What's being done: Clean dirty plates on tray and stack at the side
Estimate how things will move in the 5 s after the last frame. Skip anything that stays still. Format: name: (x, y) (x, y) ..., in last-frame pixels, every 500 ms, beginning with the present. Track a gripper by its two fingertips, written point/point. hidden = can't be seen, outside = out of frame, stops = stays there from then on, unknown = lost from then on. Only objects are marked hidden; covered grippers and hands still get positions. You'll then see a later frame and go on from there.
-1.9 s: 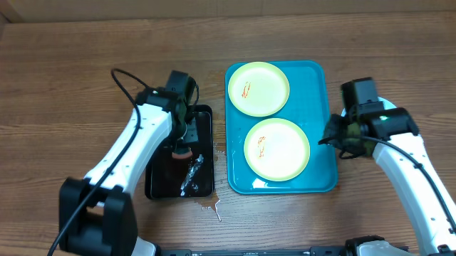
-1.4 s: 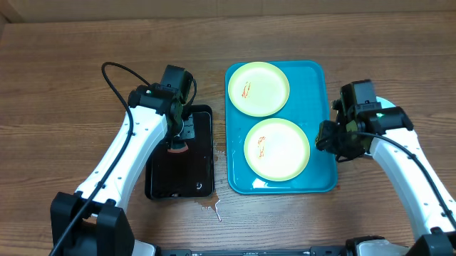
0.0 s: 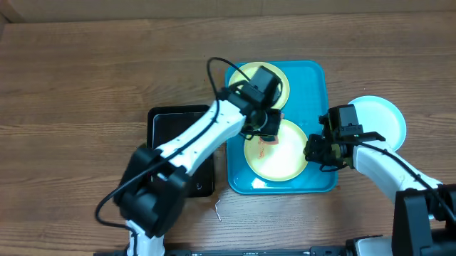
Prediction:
green and orange sponge: (269, 137) (276, 151) (252, 149) (281, 155) (256, 161) (268, 144) (287, 161) (250, 154) (189, 137) (188, 161) (190, 158)
yellow plate: (276, 150) (276, 151) (275, 151) (277, 149) (276, 152) (276, 151) (276, 151) (275, 151) (275, 151) (276, 149) (265, 138)
robot's left gripper: (269, 128)/(269, 128) (277, 147)/(278, 147) (249, 142)/(249, 142) (284, 152)/(285, 152) (253, 156)/(253, 156) (272, 139)/(272, 139) (288, 159)/(288, 159) (251, 151)/(251, 151) (186, 126)/(186, 126) (180, 157)/(190, 154) (127, 122)/(163, 104)
robot's right gripper: (308, 151)/(313, 153) (308, 153)/(310, 154) (308, 154)/(309, 155) (308, 156)/(310, 156) (308, 156)/(309, 156) (308, 156)/(309, 156) (308, 157)/(309, 157) (308, 157)/(308, 157) (308, 157)/(308, 157) (309, 159)/(309, 159) (305, 134)/(305, 134)

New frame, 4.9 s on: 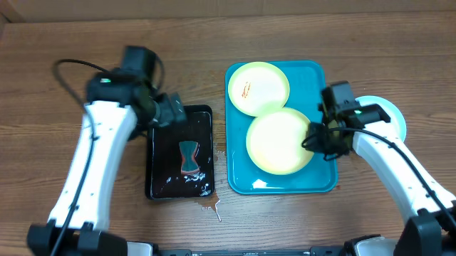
yellow plate: (280, 141) (204, 127) (198, 128) (193, 128) (190, 128) (188, 129) (208, 115) (275, 96) (362, 116) (377, 122) (373, 125)
robot's left gripper: (140, 130)/(176, 115) (102, 126)/(139, 104) stops
robot's right gripper: (315, 145)/(315, 145) (244, 120)/(244, 120) (227, 125)/(227, 125) (224, 129)/(224, 129) (226, 127)/(226, 127) (225, 127)/(225, 127) (232, 125)/(233, 125) (353, 95)/(353, 95) (408, 144)/(408, 144) (372, 114)/(384, 124) (297, 77)/(314, 78)

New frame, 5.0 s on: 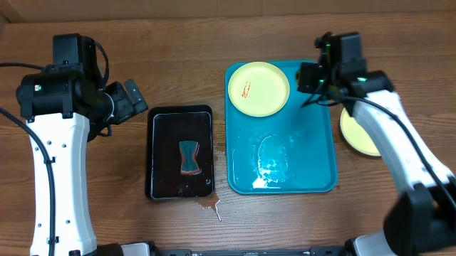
green and orange sponge: (190, 158) (190, 158) (190, 158) (190, 158) (190, 158) (190, 158) (190, 158) (190, 159) (190, 161) (190, 162) (185, 143)
yellow plate: (259, 89) (260, 92) (269, 92) (275, 110) (276, 140) (276, 146) stops
robot's left gripper: (102, 127)/(139, 106) (102, 127)/(139, 106) (102, 127)/(139, 106) (102, 127)/(139, 106) (109, 131)/(145, 109) (149, 121)/(179, 111) (180, 159)/(198, 156) (187, 175)/(187, 174) (179, 149)/(202, 146) (188, 161)/(188, 161) (183, 140)/(184, 140)
robot's right gripper: (297, 77)/(314, 78) (291, 95)/(299, 96) (300, 108)/(300, 108) (322, 117)/(322, 117) (309, 145)/(313, 145) (308, 128)/(319, 128) (305, 132)/(315, 132) (307, 132)/(314, 133) (307, 133)/(314, 133) (307, 133)/(313, 134) (313, 134)/(320, 135)

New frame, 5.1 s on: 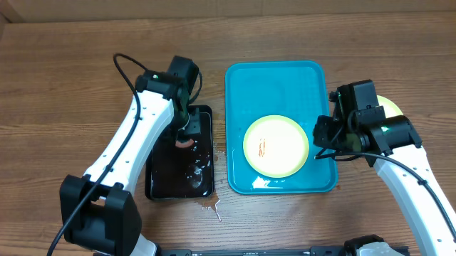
green and orange sponge: (185, 140) (196, 130) (245, 119) (268, 145) (252, 147) (271, 142) (276, 150) (243, 143) (215, 135) (189, 157) (187, 160)
yellow plate: (276, 146) (276, 146) (275, 146) (272, 143) (272, 142) (271, 142) (271, 144) (271, 144) (271, 144) (273, 146) (254, 144)
robot's left gripper: (183, 137)/(183, 137) (195, 127)/(196, 127) (249, 119)/(249, 119) (272, 148)/(272, 148) (248, 147)/(248, 147) (266, 134)/(266, 134) (272, 153)/(272, 153) (241, 140)/(242, 140) (204, 129)/(204, 129) (181, 164)/(187, 163) (146, 140)/(181, 127)
robot's right gripper: (315, 134)/(324, 136) (314, 141)/(323, 143) (305, 144)/(312, 145) (305, 147)/(305, 147) (305, 147)/(305, 147) (304, 149)/(304, 149) (305, 150)/(305, 150) (305, 150)/(305, 150) (305, 150)/(305, 150) (305, 151)/(305, 151) (297, 139)/(297, 139)

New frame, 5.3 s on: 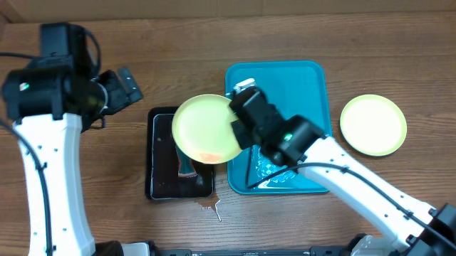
yellow plate: (208, 129) (199, 130) (190, 131) (189, 126) (220, 96) (366, 74) (373, 124) stops
robot's right gripper: (248, 120)/(249, 120) (230, 121)/(230, 121) (219, 134)/(219, 134) (221, 133)/(221, 133) (251, 104)/(251, 104) (392, 101)/(392, 101) (393, 139)/(400, 150) (341, 106)/(367, 116) (302, 140)/(337, 134) (336, 121)/(378, 118) (333, 151)/(370, 150)

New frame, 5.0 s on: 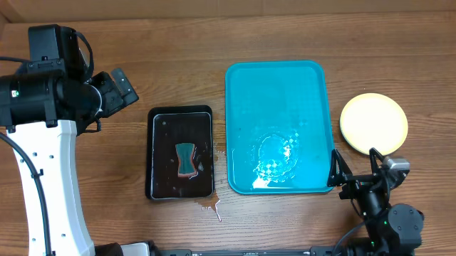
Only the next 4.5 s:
robot's left gripper: (92, 118)/(130, 94) (92, 118)/(130, 94) (92, 118)/(130, 94) (88, 119)/(127, 95) (107, 70)/(158, 66) (103, 138)/(143, 130) (116, 152)/(150, 144) (125, 155)/(157, 147) stops
robot's right gripper: (333, 151)/(370, 150) (330, 145)/(365, 142) stops

